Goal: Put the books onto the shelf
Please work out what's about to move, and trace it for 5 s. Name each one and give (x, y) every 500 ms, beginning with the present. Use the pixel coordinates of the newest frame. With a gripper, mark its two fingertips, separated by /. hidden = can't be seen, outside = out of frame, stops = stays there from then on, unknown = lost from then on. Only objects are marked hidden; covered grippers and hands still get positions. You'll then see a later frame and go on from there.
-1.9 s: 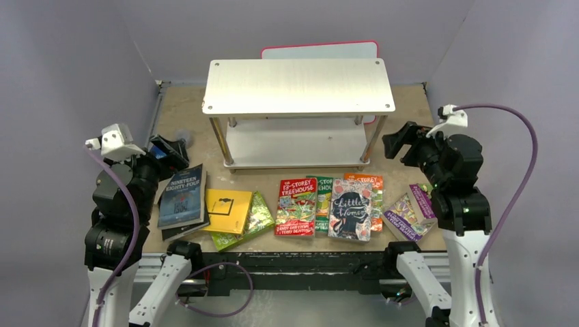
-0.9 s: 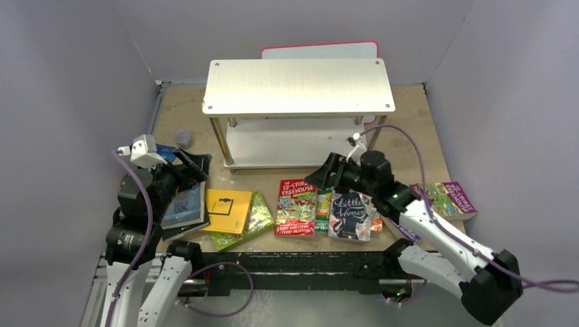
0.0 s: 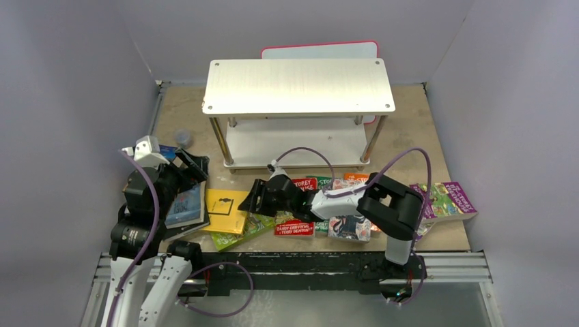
yellow book: (221, 210) (227, 211) (245, 202) (254, 187) (239, 152) (242, 106) (253, 87) stops
black book: (182, 210) (177, 214) (173, 216) stops
robot's left gripper: (184, 166)/(207, 157) (183, 167)/(205, 157) (174, 168)/(195, 154) (158, 159)/(177, 140) (117, 122)/(136, 100) (155, 103)/(176, 85) (183, 99)/(203, 84) (193, 94)/(203, 88) (200, 96)/(212, 88) (207, 101)/(219, 93) (216, 102)/(220, 99)
robot's right gripper: (239, 208)/(251, 211) (241, 207)/(241, 207) (272, 191)/(273, 191) (285, 188)/(285, 188) (266, 149)/(267, 149) (279, 89)/(279, 89) (287, 84)/(287, 84) (287, 79)/(288, 80) (300, 70)/(316, 74) (284, 88)/(302, 88) (288, 90)/(297, 91)

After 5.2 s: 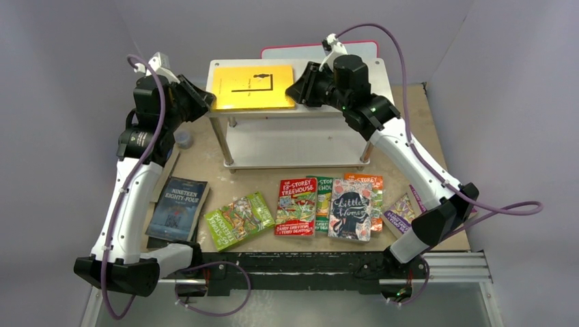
robot's left gripper: (212, 98)/(215, 96) (203, 96)/(206, 94) (202, 97)/(205, 95) (202, 97)/(205, 95) (202, 97)/(205, 95) (198, 99)/(204, 95) (154, 115)/(176, 101) (167, 180)/(185, 164) (153, 168)/(168, 151) (157, 157)/(173, 149) (156, 162)/(172, 159)
robot's right gripper: (286, 92)/(293, 92) (278, 94)/(284, 95) (278, 92)/(283, 92) (279, 92)/(283, 92) (281, 92)/(283, 92) (281, 94)/(286, 95) (302, 109)/(320, 106) (293, 166)/(307, 158) (292, 188)/(305, 180) stops

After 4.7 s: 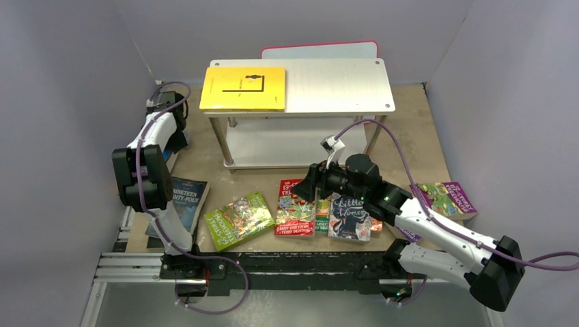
blue and orange Jane Eyre book: (152, 172) (143, 173) (142, 173) (142, 173) (142, 173) (142, 173) (142, 173) (144, 173) (148, 173) (162, 171) (183, 176)
robot's left gripper: (155, 158)/(172, 153) (153, 160)/(162, 159) (147, 160)/(157, 159) (147, 162)/(162, 161) (157, 165)/(175, 163) (148, 166)/(166, 165) (148, 167)/(165, 166) (155, 165)/(160, 165) (155, 160)/(161, 159) (160, 150)/(165, 147) (172, 167)/(177, 162)
robot's right gripper: (291, 189)/(304, 181) (291, 191)/(304, 184) (291, 191)/(304, 185) (287, 187)/(301, 180) (284, 185)/(299, 180) (284, 184)/(299, 180) (283, 183)/(298, 180) (280, 180)/(295, 177) (282, 178)/(297, 175) (280, 183)/(295, 177) (258, 205)/(273, 189)

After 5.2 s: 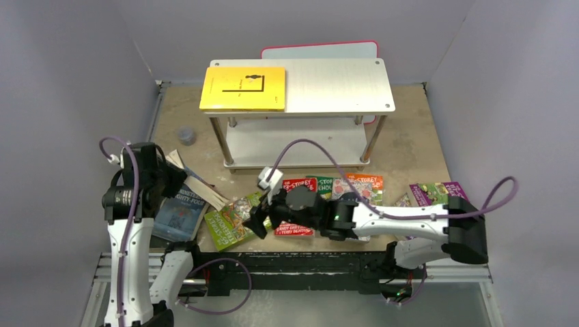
blue and orange Jane Eyre book: (194, 182) (196, 189) (202, 194) (238, 201) (264, 201) (262, 186) (259, 173) (263, 164) (264, 160) (267, 151) (261, 123)
robot's left gripper: (184, 178)/(188, 172) (192, 190)/(194, 183) (192, 193)/(197, 180) (190, 178)/(200, 163) (205, 175)/(215, 164) (217, 181)/(228, 174) (221, 174)/(231, 172) (228, 151)/(233, 154) (232, 149)/(234, 152) (229, 139)/(230, 143) (219, 109)/(220, 108)
robot's right gripper: (243, 222)/(259, 199) (221, 219)/(237, 193) (222, 210)/(225, 204) (258, 207)/(261, 201) (278, 196)/(282, 192) (277, 176)/(280, 174) (276, 169)/(277, 167) (287, 157)/(287, 155) (288, 154)/(289, 150) (296, 142)/(297, 138) (292, 112)/(298, 106)

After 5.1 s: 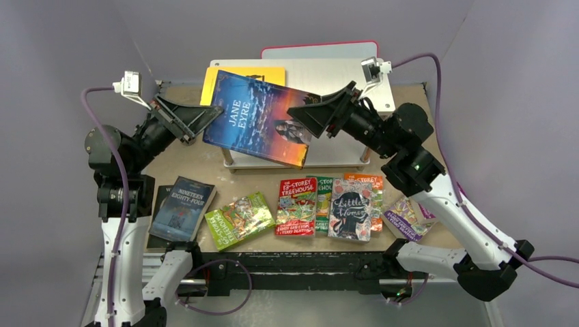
blue and orange Jane Eyre book: (261, 119) (253, 101) (255, 96) (256, 105) (252, 97) (251, 90) (251, 84) (251, 75) (247, 68) (243, 70) (242, 73)
robot's left gripper: (218, 106)/(219, 105) (209, 79)/(208, 76) (217, 78)/(215, 71) (226, 102)/(226, 101) (221, 96)/(221, 96) (214, 79)/(214, 78) (214, 74)/(215, 71) (171, 68)/(186, 56) (171, 82)/(187, 70) (187, 89)/(201, 78) (192, 90)/(204, 81)
robot's right gripper: (289, 108)/(298, 102) (290, 94)/(300, 100) (289, 88)/(292, 90) (293, 89)/(296, 89) (299, 90)/(310, 90) (291, 96)/(296, 103) (283, 93)/(283, 95) (280, 85)/(282, 88) (273, 74)/(275, 77) (269, 77)/(271, 80) (268, 77)/(270, 81)

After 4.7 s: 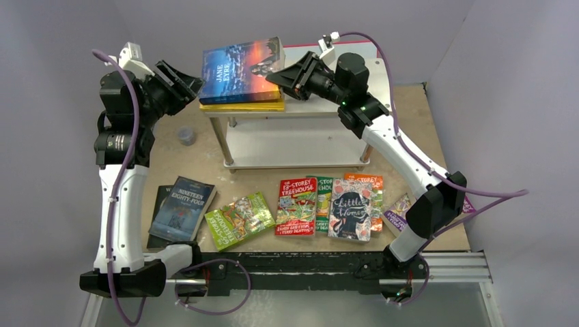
robot's left gripper: (190, 90)/(203, 80) (193, 92)/(204, 84) (190, 100)/(203, 91) (187, 101)/(203, 90) (195, 94)/(204, 88) (199, 94)/(201, 93) (199, 98)/(201, 97) (200, 98)/(202, 97) (200, 98)/(202, 97) (168, 98)/(183, 90) (183, 157)/(199, 148)
robot's right gripper: (269, 77)/(271, 80) (268, 78)/(271, 83) (269, 78)/(279, 85) (281, 82)/(295, 84) (277, 89)/(284, 90) (277, 91)/(282, 91) (279, 89)/(282, 89) (282, 89)/(282, 89) (282, 90)/(282, 90) (290, 93)/(298, 93) (323, 162)/(340, 159)

